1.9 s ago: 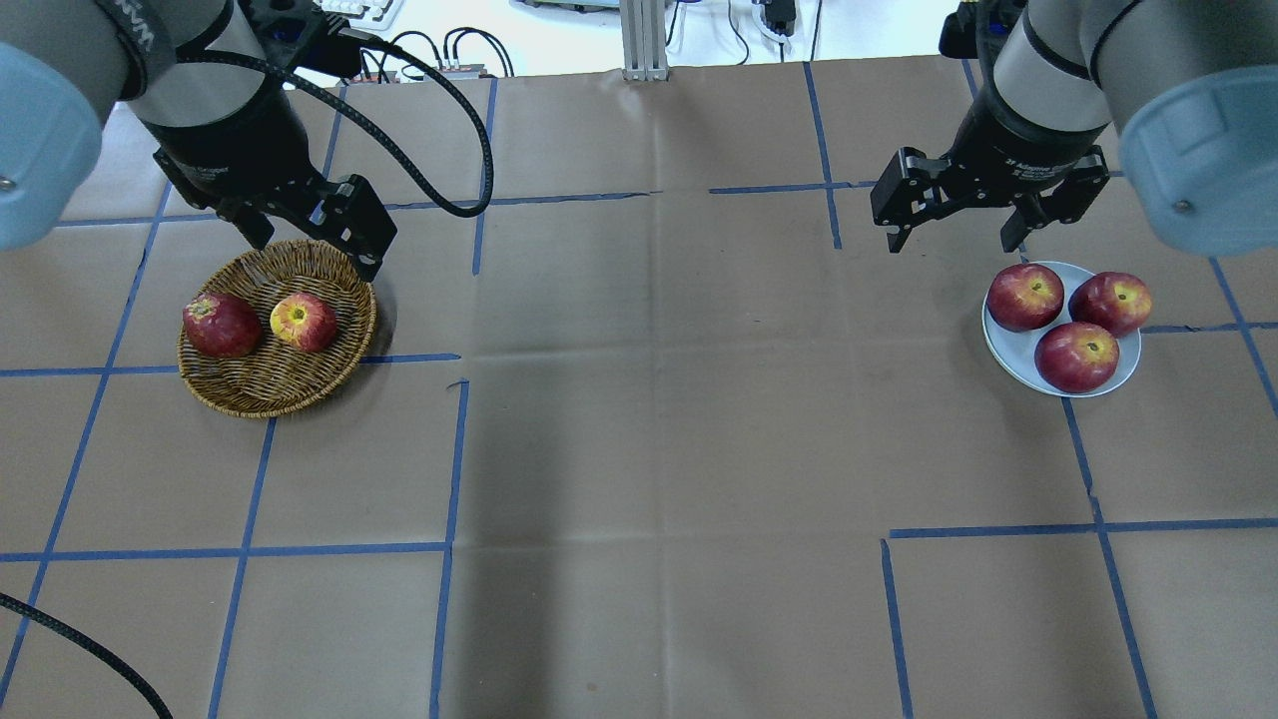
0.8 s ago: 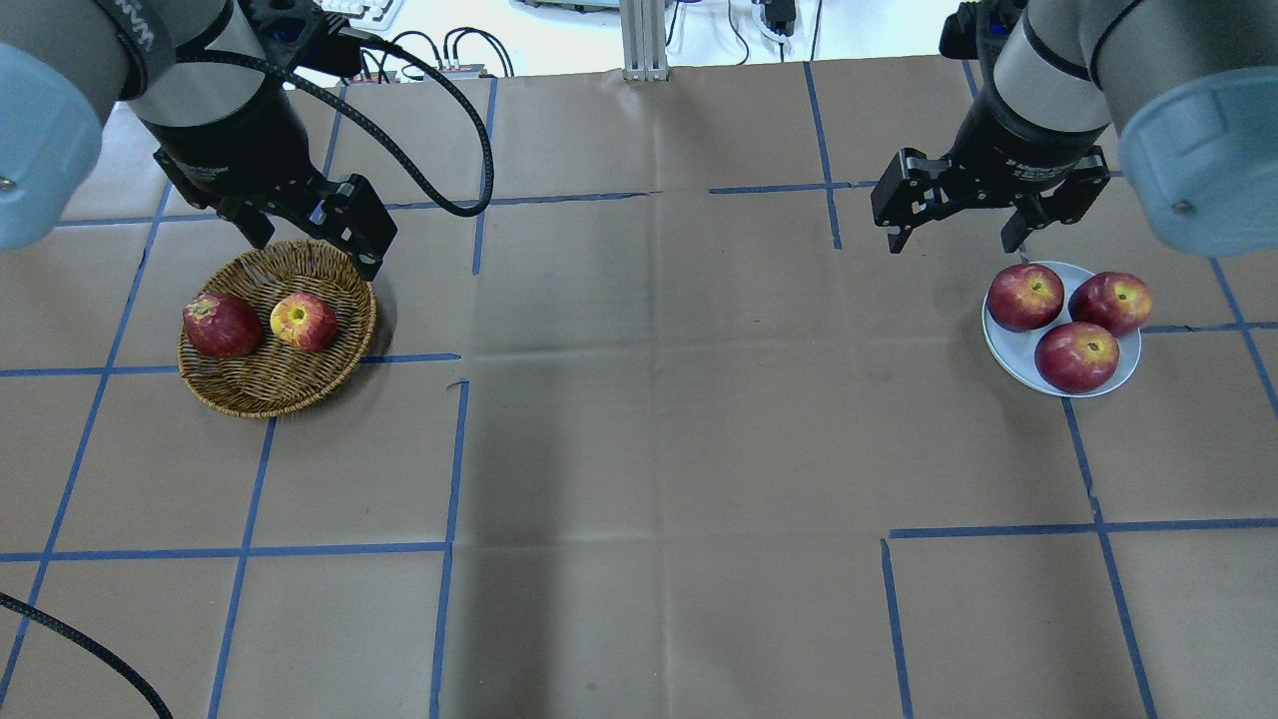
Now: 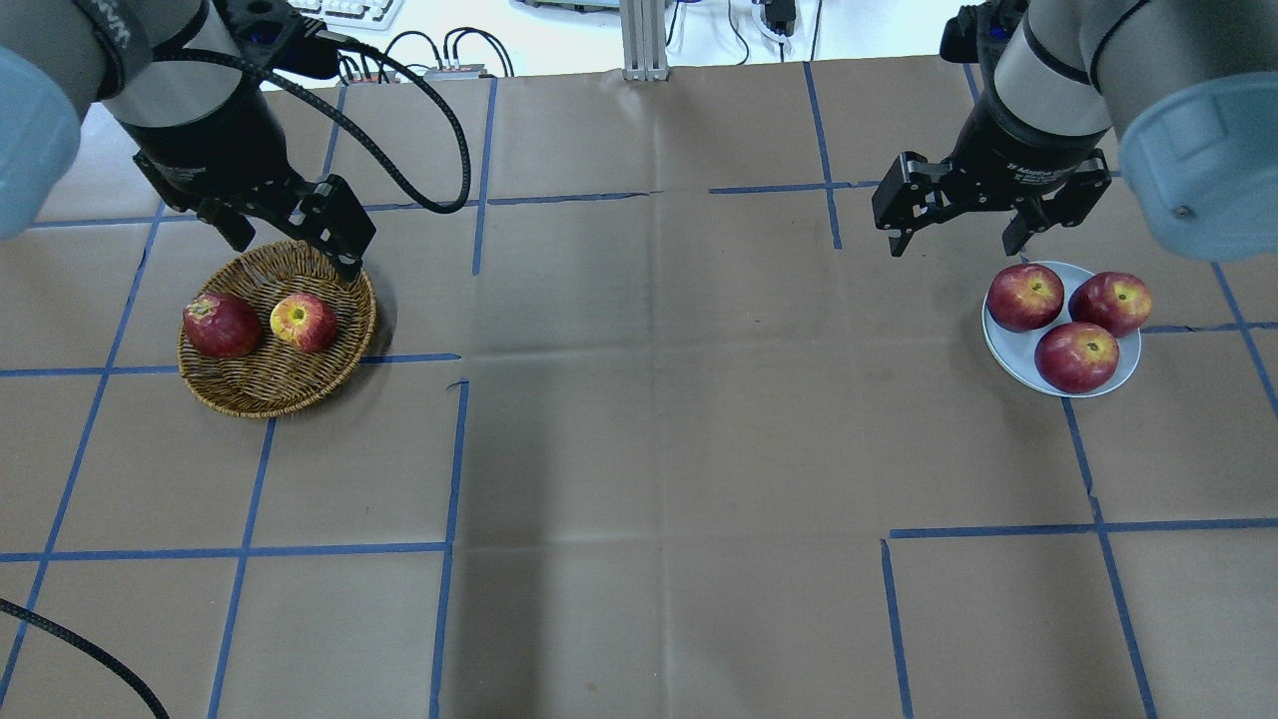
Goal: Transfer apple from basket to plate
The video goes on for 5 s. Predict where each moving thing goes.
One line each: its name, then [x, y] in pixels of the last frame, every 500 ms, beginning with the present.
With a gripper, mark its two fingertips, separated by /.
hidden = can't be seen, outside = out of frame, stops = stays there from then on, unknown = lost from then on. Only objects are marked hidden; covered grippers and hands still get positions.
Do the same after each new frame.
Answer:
yellow-red apple: [301, 322] [301, 322] [301, 322] [301, 322] [303, 320] [313, 309] [416, 278] [562, 293] [625, 317] [650, 330] [651, 326]
robot's left gripper: [253, 246]/[350, 273] [188, 284]/[268, 307] [222, 305]/[287, 328] [249, 304]/[307, 326] [281, 309]/[334, 329] [307, 317]/[338, 329] [407, 274]/[444, 283] [556, 285]/[597, 289] [618, 319]/[657, 323] [635, 328]/[673, 332] [623, 316]/[687, 323]

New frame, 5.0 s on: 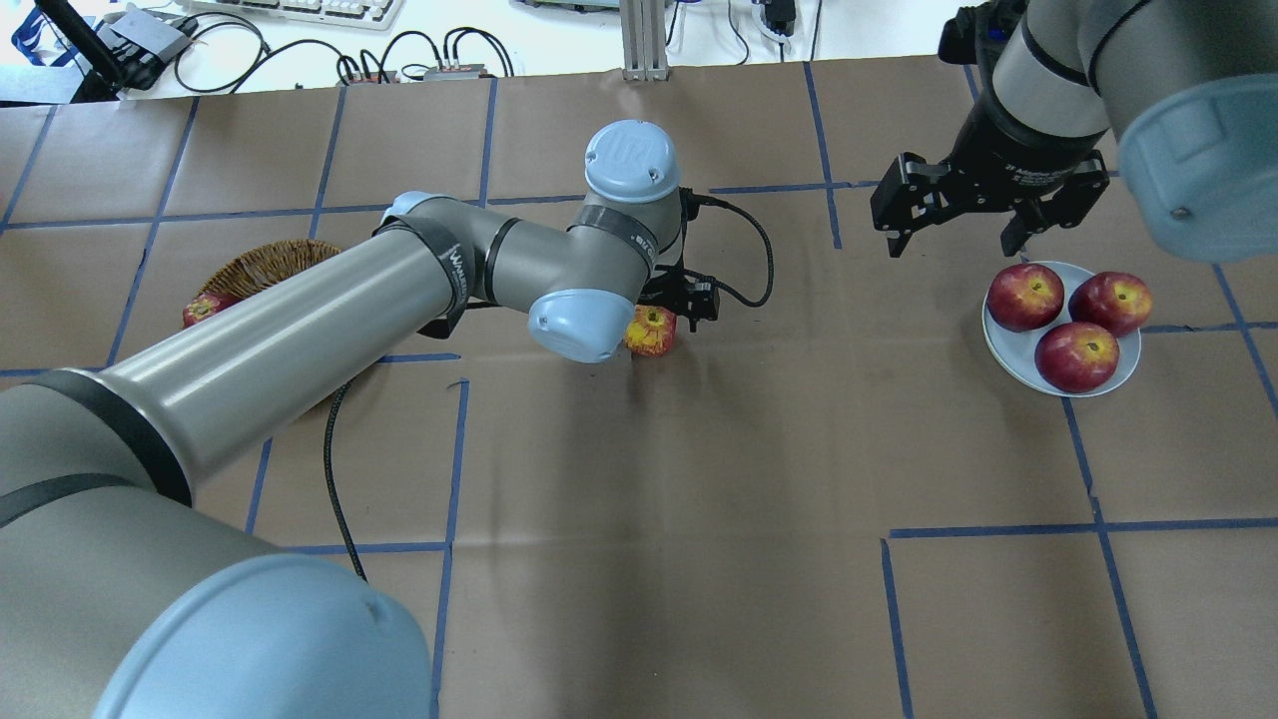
yellow-red apple: [651, 326] [651, 326] [651, 326] [651, 326] [651, 326] [651, 326] [677, 311] [737, 278] [835, 252] [1046, 258] [1082, 274]
robot's left gripper: [623, 316]/[687, 323] [588, 239]/[665, 245] [435, 173]/[532, 185] [351, 195]/[456, 207] [329, 239]/[432, 254] [318, 260]/[420, 271] [320, 263]/[421, 275] [321, 262]/[422, 273] [325, 262]/[425, 273] [321, 263]/[421, 276] [322, 281]/[421, 294]
robot's right gripper: [897, 246]/[1002, 246] [895, 242]/[1000, 242] [872, 231]/[974, 233] [755, 227]/[849, 230] [647, 252]/[728, 256] [616, 290]/[687, 294] [630, 329]/[693, 332] [657, 308]/[699, 310] [803, 254]/[850, 253] [1017, 266]/[1066, 263] [1076, 279]/[1122, 276]

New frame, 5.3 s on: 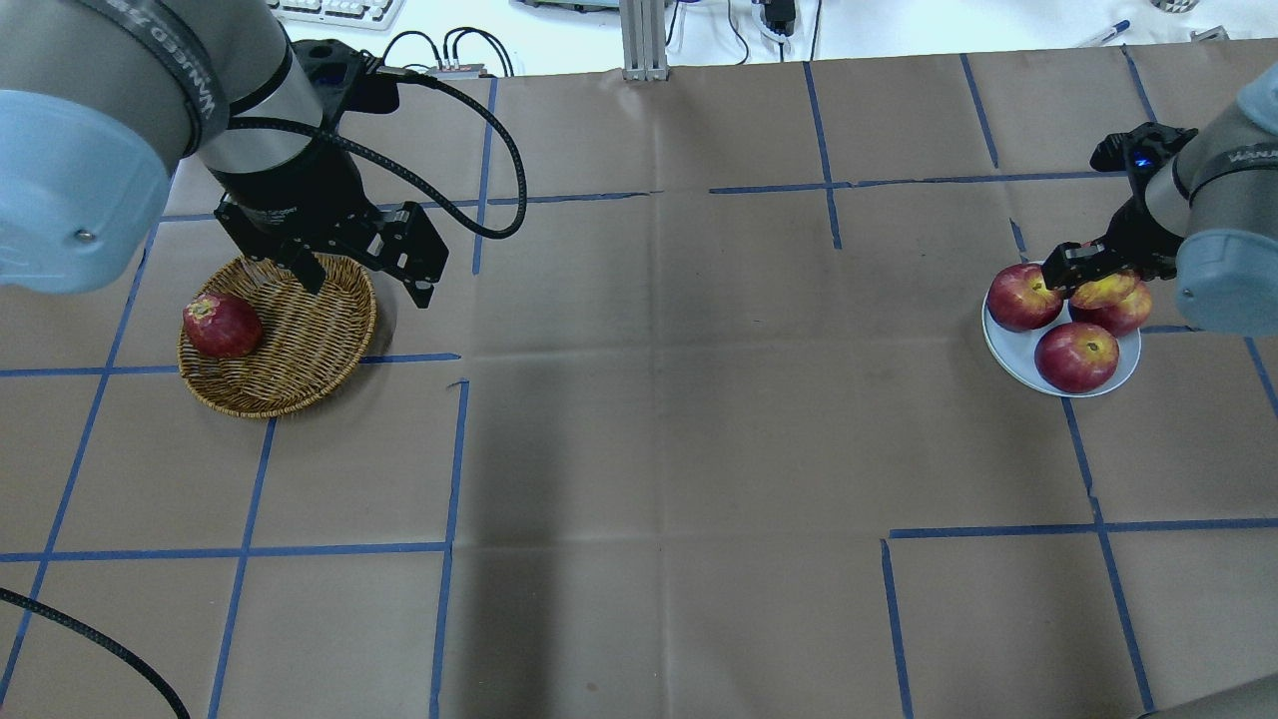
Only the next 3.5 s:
robot's right gripper: [1065, 287]/[1109, 284] [1063, 285]/[1107, 282] [1061, 292]/[1106, 289] [1051, 288]/[1128, 283] [1073, 256]/[1156, 250] [1062, 207]/[1156, 199] [944, 224]/[1046, 218] [887, 230]/[991, 226]

